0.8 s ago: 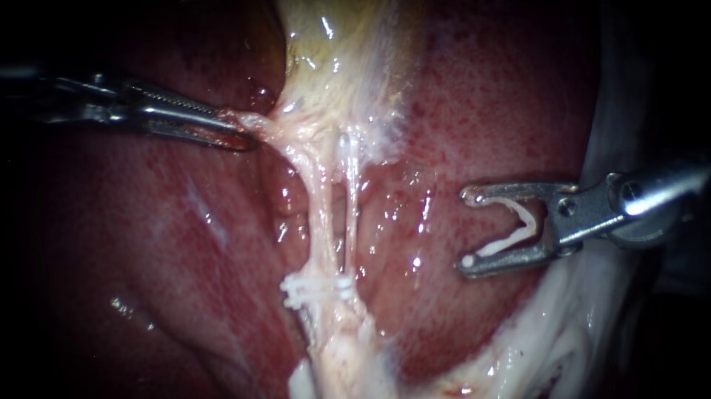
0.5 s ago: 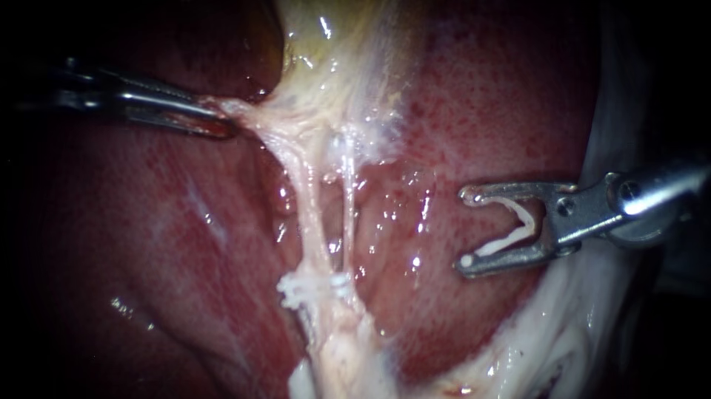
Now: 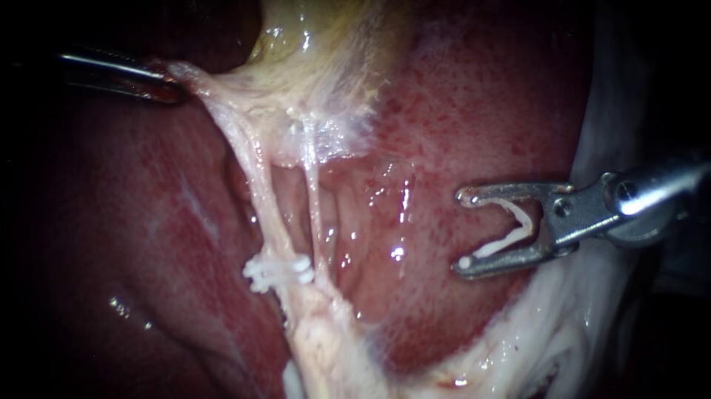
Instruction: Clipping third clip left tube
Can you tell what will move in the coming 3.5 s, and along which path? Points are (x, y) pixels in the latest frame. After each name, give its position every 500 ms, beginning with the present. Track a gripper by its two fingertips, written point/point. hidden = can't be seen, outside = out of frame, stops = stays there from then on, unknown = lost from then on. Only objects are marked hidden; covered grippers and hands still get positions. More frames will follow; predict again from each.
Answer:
white surgical clip: (503, 231) (444, 244) (371, 234) (328, 229) (313, 232) (274, 237) (264, 228) (259, 221)
left gripper: (185, 74)/(181, 96) (193, 78)/(190, 100) (196, 79)/(193, 101) (198, 80)/(194, 102) (198, 80)/(195, 102) stops
right gripper: (459, 196)/(455, 268) (401, 212)/(398, 285) (336, 206)/(326, 270) (297, 204)/(283, 261) (282, 209)/(268, 264) (242, 216)/(228, 267) (227, 206)/(216, 258) (212, 219)/(210, 234)

